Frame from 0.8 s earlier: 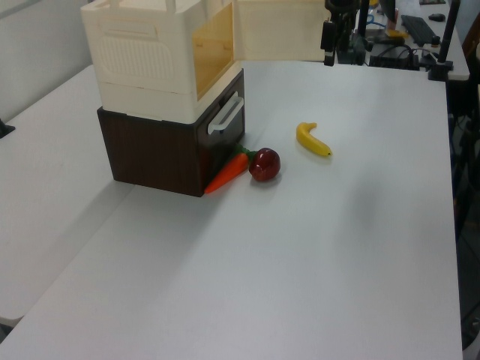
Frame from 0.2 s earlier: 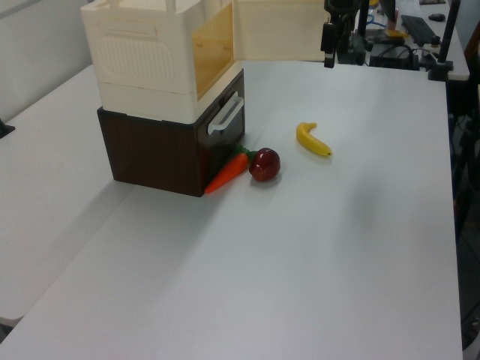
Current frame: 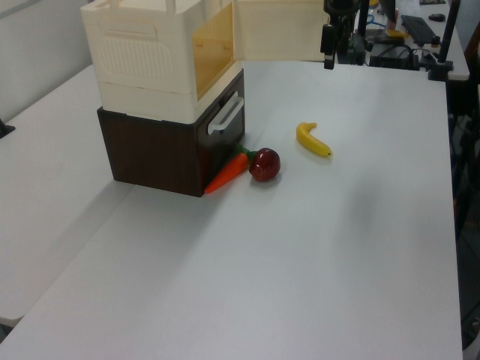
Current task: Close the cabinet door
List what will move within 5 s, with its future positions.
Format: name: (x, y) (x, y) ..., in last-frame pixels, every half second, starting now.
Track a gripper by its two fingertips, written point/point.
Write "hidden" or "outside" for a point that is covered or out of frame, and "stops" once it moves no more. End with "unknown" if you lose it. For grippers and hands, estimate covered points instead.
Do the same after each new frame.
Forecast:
cream cabinet door: (286, 31) (286, 31) (286, 31) (286, 31) (286, 31) (286, 31) (286, 31) (286, 31) (284, 35) (258, 48) (224, 50)
black robot gripper: (329, 68)/(331, 56) (332, 71)/(332, 65) (333, 68)/(334, 65) (326, 32)/(328, 29) outside outside outside outside (306, 25)/(307, 22) (268, 38)/(267, 35) (234, 51)/(232, 48)

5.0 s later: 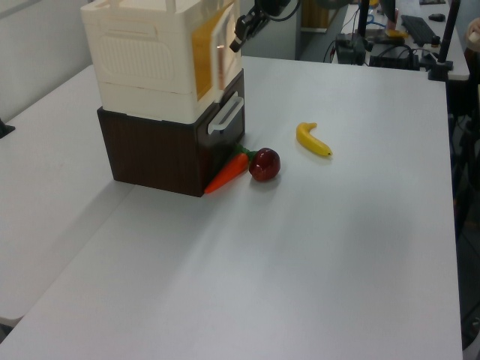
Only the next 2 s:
black robot gripper: (234, 51)/(233, 48) (229, 47)/(227, 44) (277, 68)/(277, 65) (323, 73)/(323, 70) (343, 72)/(344, 69)

